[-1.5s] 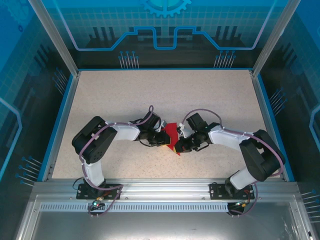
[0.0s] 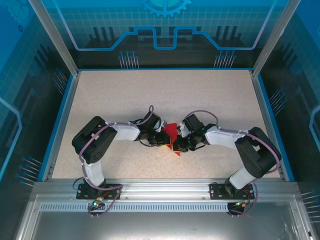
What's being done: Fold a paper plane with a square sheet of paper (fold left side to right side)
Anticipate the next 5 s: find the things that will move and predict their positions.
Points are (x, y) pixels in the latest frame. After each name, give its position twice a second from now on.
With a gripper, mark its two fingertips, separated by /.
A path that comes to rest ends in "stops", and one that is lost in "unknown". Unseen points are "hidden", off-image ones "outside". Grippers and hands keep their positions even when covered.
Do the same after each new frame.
robot's left gripper: (168, 144)/(170, 144) (168, 144)/(170, 144) (168, 144)/(170, 144) (168, 144)/(170, 144) (168, 144)/(170, 144) (167, 144)/(169, 143) (172, 151)/(174, 151) (171, 151)/(172, 151) (168, 148)/(170, 148) (163, 141)/(165, 141) (165, 143)/(167, 143)
robot's right gripper: (173, 150)/(173, 150) (171, 151)/(171, 151) (175, 153)/(175, 153) (181, 157)/(181, 157) (177, 152)/(177, 152) stops

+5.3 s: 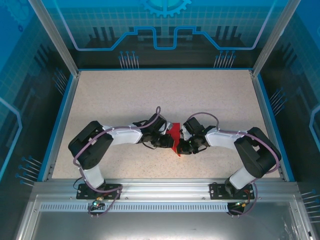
robot's left gripper: (171, 146)/(173, 146) (170, 146)/(172, 146) (167, 141)/(168, 141) (161, 138)/(162, 138) (151, 136)/(157, 135) (159, 143)/(165, 141) (167, 140)/(170, 138) (169, 138)/(172, 137) (169, 138)/(172, 137) (161, 139)/(168, 134) (157, 135)/(164, 131)
robot's right gripper: (178, 153)/(178, 153) (178, 153)/(178, 153) (179, 153)/(179, 153) (179, 154)/(179, 154) (178, 151)/(183, 150) (180, 145)/(187, 143) (176, 151)/(184, 147) (173, 151)/(180, 146) (175, 148)/(178, 146) (177, 148)/(177, 148) (180, 150)/(180, 150)

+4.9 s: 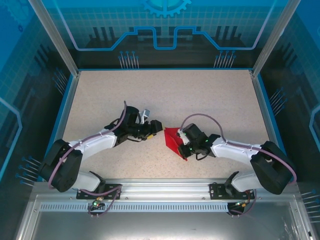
robot's left gripper: (156, 134)/(163, 129) (166, 142)/(170, 140) (170, 142)/(174, 140) (171, 143)/(176, 140) (171, 143)/(177, 140) (171, 143)/(177, 141) (171, 143)/(177, 140) (171, 143)/(177, 141) (171, 143)/(177, 140) (172, 137)/(177, 136) (180, 140)/(183, 139)
robot's right gripper: (180, 150)/(180, 150) (179, 152)/(179, 152) (180, 152)/(180, 152) (180, 152)/(180, 152) (180, 151)/(182, 151) (179, 143)/(182, 144) (180, 145)/(180, 145) (183, 145)/(183, 145) stops

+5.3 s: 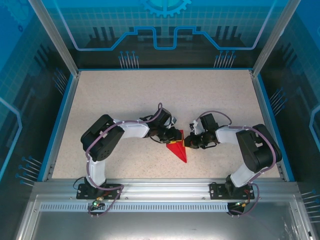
robot's right gripper: (184, 145)/(184, 145) (184, 145)/(184, 145) (183, 141)/(186, 142) (180, 152)/(181, 152) (180, 155)/(182, 155) (180, 156)/(182, 156) (182, 158)/(184, 158) (184, 160)/(185, 160) (186, 164)/(188, 164) (189, 163)/(191, 164) (181, 158)/(183, 158)

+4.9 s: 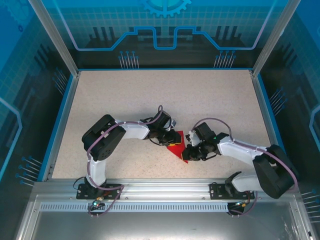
robot's left gripper: (176, 144)/(180, 143) (176, 144)/(180, 143) (176, 144)/(180, 143) (176, 144)/(180, 143) (175, 143)/(179, 142) (177, 145)/(180, 145) (180, 150)/(182, 150) (180, 149)/(182, 149) (172, 140)/(175, 139) (172, 135)/(175, 135) (180, 139)/(182, 139)
robot's right gripper: (182, 158)/(184, 159) (183, 160)/(184, 161) (188, 165)/(190, 166) (183, 157)/(184, 157) stops

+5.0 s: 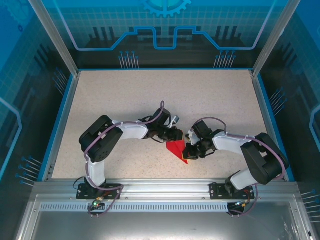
robot's left gripper: (180, 139)/(182, 139) (176, 138)/(179, 138) (174, 134)/(177, 133) (169, 127)/(172, 126) (159, 121)/(164, 119) (165, 136)/(170, 135) (172, 137)/(177, 136) (174, 137)/(180, 135) (171, 139)/(177, 136) stops
robot's right gripper: (184, 158)/(184, 158) (184, 158)/(184, 158) (184, 157)/(184, 157) (184, 158)/(184, 158) (184, 155)/(187, 156) (187, 143)/(197, 144) (190, 146)/(201, 147) (189, 146)/(202, 148) (189, 146)/(202, 148) stops

